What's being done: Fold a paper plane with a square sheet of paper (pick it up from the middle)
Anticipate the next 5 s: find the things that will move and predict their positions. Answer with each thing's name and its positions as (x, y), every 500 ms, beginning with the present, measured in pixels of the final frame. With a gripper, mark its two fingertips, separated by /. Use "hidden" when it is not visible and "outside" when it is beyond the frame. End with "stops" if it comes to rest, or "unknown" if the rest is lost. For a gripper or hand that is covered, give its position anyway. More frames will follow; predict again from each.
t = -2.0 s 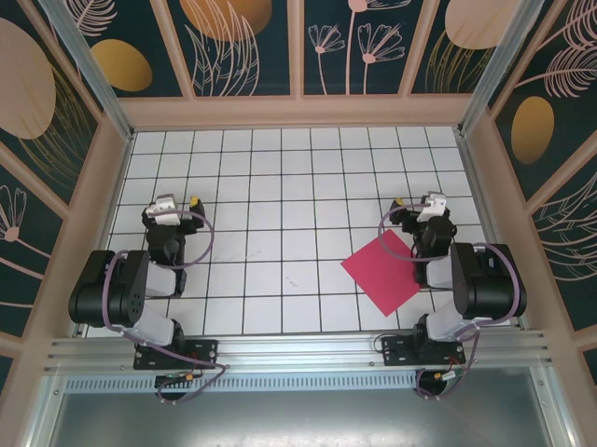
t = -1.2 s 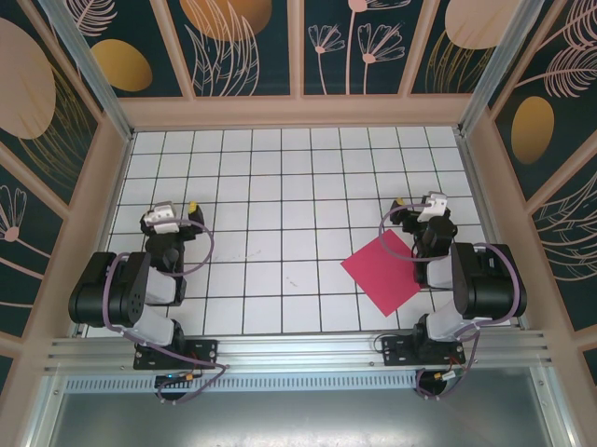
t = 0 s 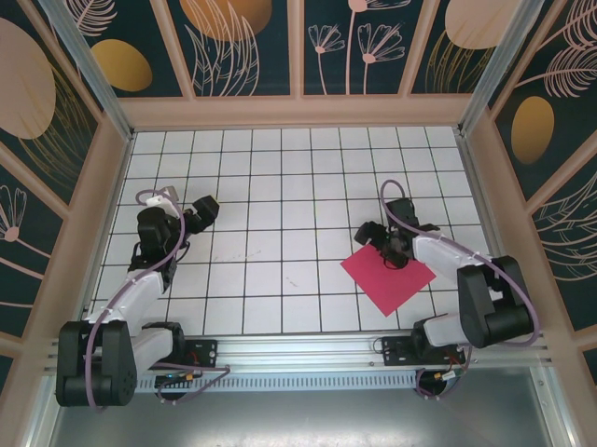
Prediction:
red paper sheet: (388, 271) (344, 250) (309, 242) stops
robot's left gripper: (192, 210)/(213, 199) (194, 214)/(215, 203) (193, 215)/(215, 204) (193, 215)/(215, 205) (194, 216)/(216, 205) (196, 217)/(217, 206) (197, 218)/(218, 208) (197, 218)/(218, 208) (198, 219)/(219, 208) (200, 219)/(220, 209) (208, 219)/(226, 209)
robot's right gripper: (361, 239)/(385, 255) (311, 232)/(338, 235) (267, 234)/(294, 227) (291, 234)/(321, 232) (290, 239)/(320, 237) (292, 239)/(316, 237) (290, 238)/(320, 235) (291, 244)/(322, 240) (295, 243)/(318, 240) (294, 236)/(310, 236) (298, 231)/(312, 236)

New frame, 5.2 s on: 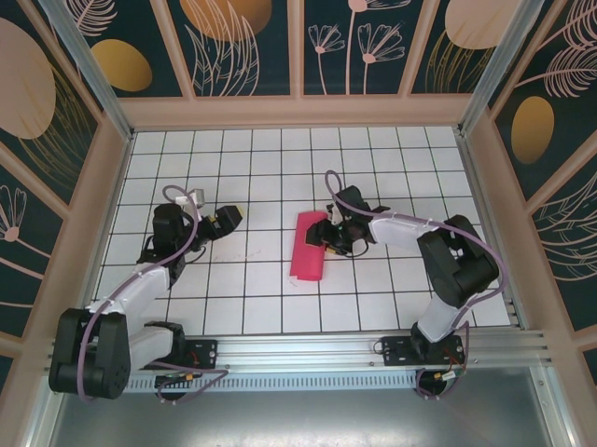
robot's left gripper: (223, 219)/(241, 211) (250, 222)/(267, 216) (267, 226)/(281, 221) (272, 227)/(282, 223) (277, 228)/(286, 225) (280, 226)/(288, 224) (283, 227)/(291, 224) (285, 227)/(293, 224) (303, 234)/(305, 234) (303, 245)/(305, 244) (306, 244)/(307, 244)
robot's right gripper: (308, 242)/(323, 248) (318, 242)/(337, 248) (321, 246)/(341, 251) stops

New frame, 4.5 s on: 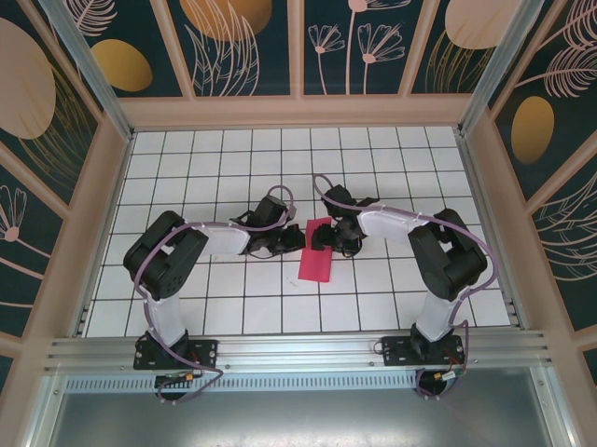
robot's right gripper: (318, 249)/(339, 251) (318, 249)/(339, 251) (317, 246)/(340, 249) (319, 232)/(325, 234) (319, 247)/(324, 249) (322, 253)/(327, 255) (322, 253)/(328, 255) (323, 257)/(329, 260) (325, 262)/(331, 265) (321, 269)/(327, 272) (318, 266)/(324, 269)

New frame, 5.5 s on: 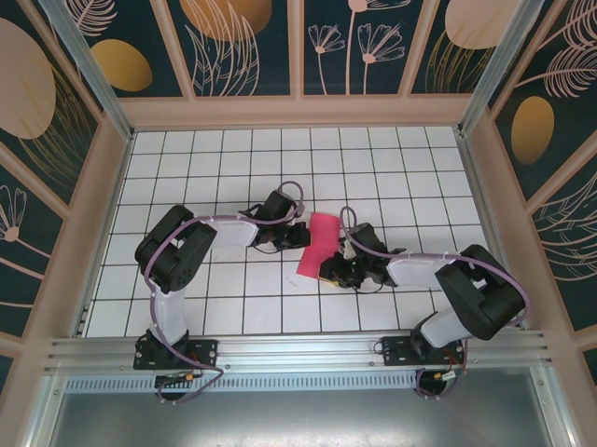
robot's right gripper: (319, 276)/(325, 279) (320, 275)/(325, 278) (320, 274)/(326, 277) (320, 273)/(326, 277) (318, 266)/(326, 270) (325, 246)/(330, 250) (330, 248)/(336, 251) (328, 232)/(334, 235) (329, 234)/(335, 237) (330, 234)/(335, 237) (329, 220)/(335, 224)

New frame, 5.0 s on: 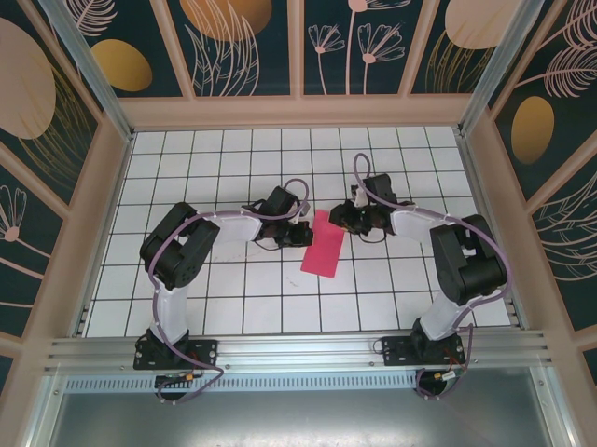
robot's right gripper: (329, 220)/(336, 224) (332, 226)/(338, 229) (332, 214)/(339, 218) (334, 216)/(340, 220) (338, 216)/(344, 220) (338, 210)/(344, 214) (338, 215)/(344, 218) (331, 217)/(337, 221) (330, 230)/(337, 234) (329, 245)/(335, 249) (324, 248)/(330, 252)

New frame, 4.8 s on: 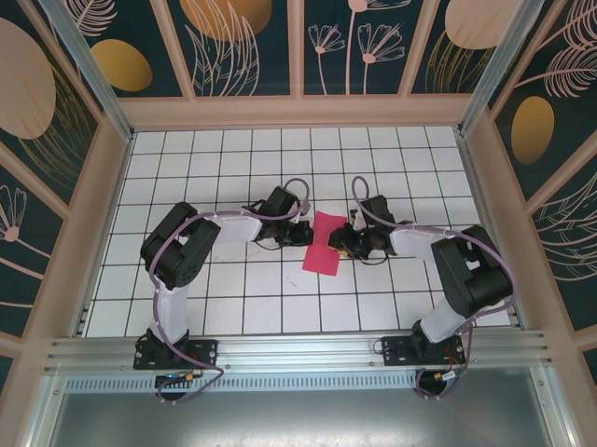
red paper sheet: (326, 243) (326, 243) (326, 243) (326, 243) (326, 243) (323, 244) (315, 245) (310, 247) stops
robot's left gripper: (311, 242)/(312, 242) (310, 242)/(312, 241) (310, 241)/(312, 241) (310, 241)/(312, 241) (310, 241)/(312, 241) (308, 245)/(309, 245) (303, 240)/(304, 240) (301, 240)/(302, 240) (302, 237)/(302, 236) (299, 240)/(301, 239) (280, 227)/(296, 222)
robot's right gripper: (328, 245)/(335, 249) (326, 257)/(333, 261) (325, 254)/(332, 258) (326, 262)/(333, 266) (323, 268)/(330, 272) (326, 249)/(337, 253) (307, 270)/(323, 258) (300, 277)/(318, 258) (301, 265)/(311, 255) (304, 259)/(306, 258) (302, 259)/(302, 259)

